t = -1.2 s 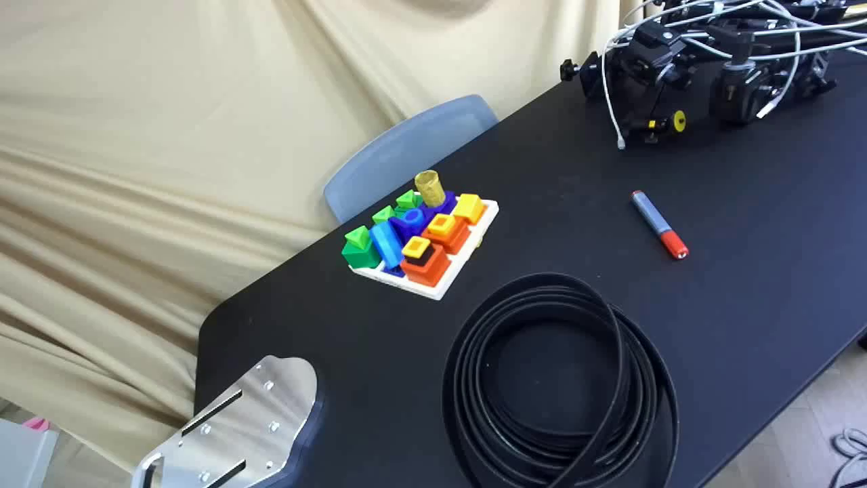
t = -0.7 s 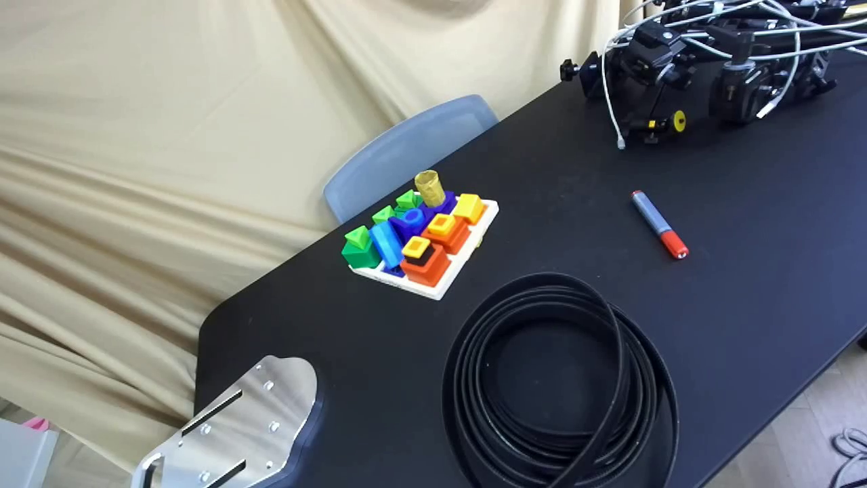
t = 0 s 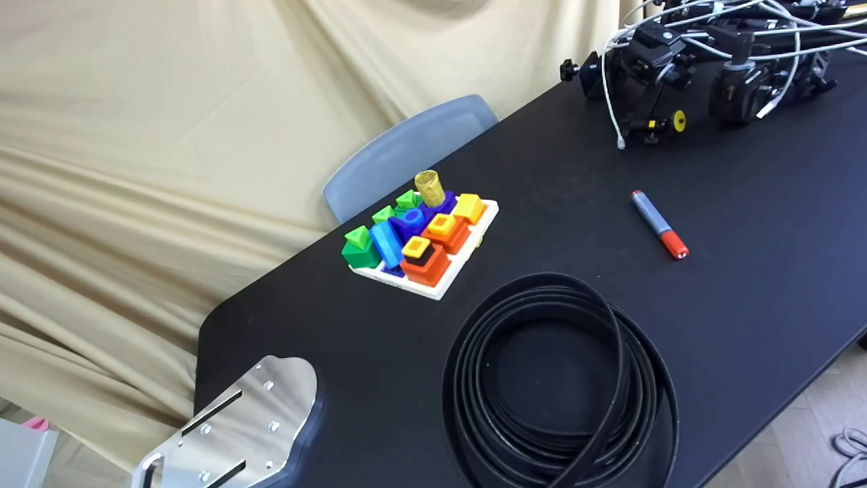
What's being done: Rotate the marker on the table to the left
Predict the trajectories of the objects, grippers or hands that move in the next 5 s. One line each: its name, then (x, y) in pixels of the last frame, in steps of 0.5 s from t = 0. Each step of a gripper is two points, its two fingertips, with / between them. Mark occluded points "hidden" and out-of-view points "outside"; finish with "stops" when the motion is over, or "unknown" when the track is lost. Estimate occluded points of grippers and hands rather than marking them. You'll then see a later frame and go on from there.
gray marker with red cap: (660, 225) (660, 225) (660, 225) (660, 225) (660, 225) (660, 225) (660, 225) (660, 225) (653, 227) (647, 229) (640, 213)
black two-finger gripper: outside outside outside (696, 133)/(787, 100) (705, 156)/(788, 117) (694, 193)/(767, 152) (655, 215)/(724, 182) (625, 230)/(691, 207) (623, 230)/(664, 218) (631, 227)/(652, 221) (624, 210)/(641, 202)

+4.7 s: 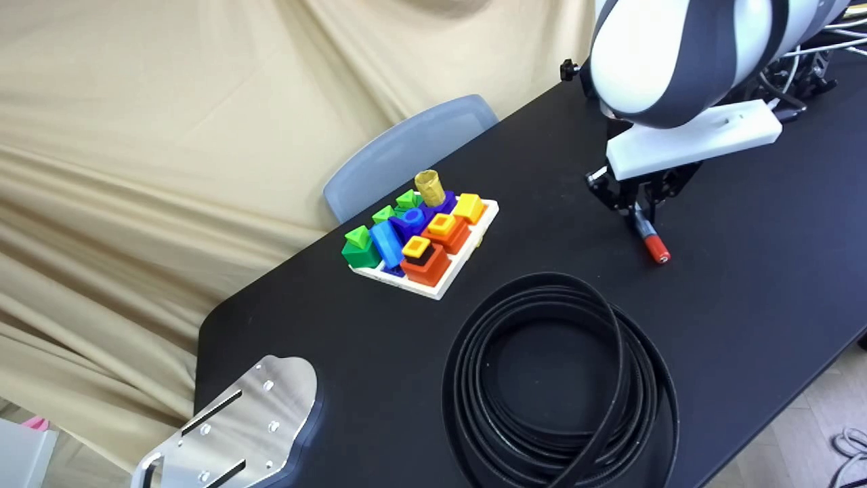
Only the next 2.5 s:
gray marker with red cap: (646, 230) (637, 204) (611, 206) (589, 220) (583, 226) (588, 220)
black two-finger gripper: (633, 226)/(652, 221) (620, 202)/(636, 193) (591, 207)/(604, 196) (567, 219)/(579, 208) (556, 230)/(578, 209) (552, 238)/(592, 197)

